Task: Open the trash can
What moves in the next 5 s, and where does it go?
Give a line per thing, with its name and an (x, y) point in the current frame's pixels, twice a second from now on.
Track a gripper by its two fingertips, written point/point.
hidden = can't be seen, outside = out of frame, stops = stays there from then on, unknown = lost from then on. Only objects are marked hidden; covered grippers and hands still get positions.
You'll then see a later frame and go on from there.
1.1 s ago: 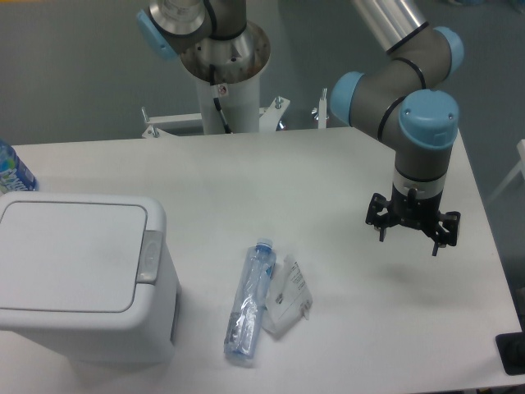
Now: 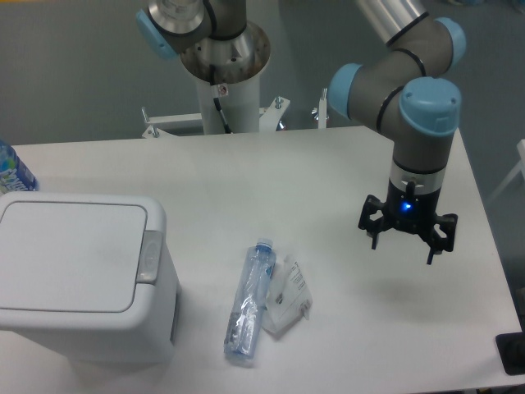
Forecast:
white trash can lid: (69, 256) (69, 256) (69, 256) (69, 256) (69, 256) (69, 256) (69, 256) (69, 256) (68, 254) (19, 238) (5, 234)
black two-finger gripper: (373, 249)/(429, 264) (325, 255)/(385, 269) (276, 261)/(340, 274) (220, 261)/(289, 276) (178, 260)/(248, 277) (161, 263)/(229, 281) (156, 266)/(223, 284) (155, 267)/(222, 285) (154, 268)/(222, 286) (153, 268)/(220, 286) (183, 266)/(252, 282)

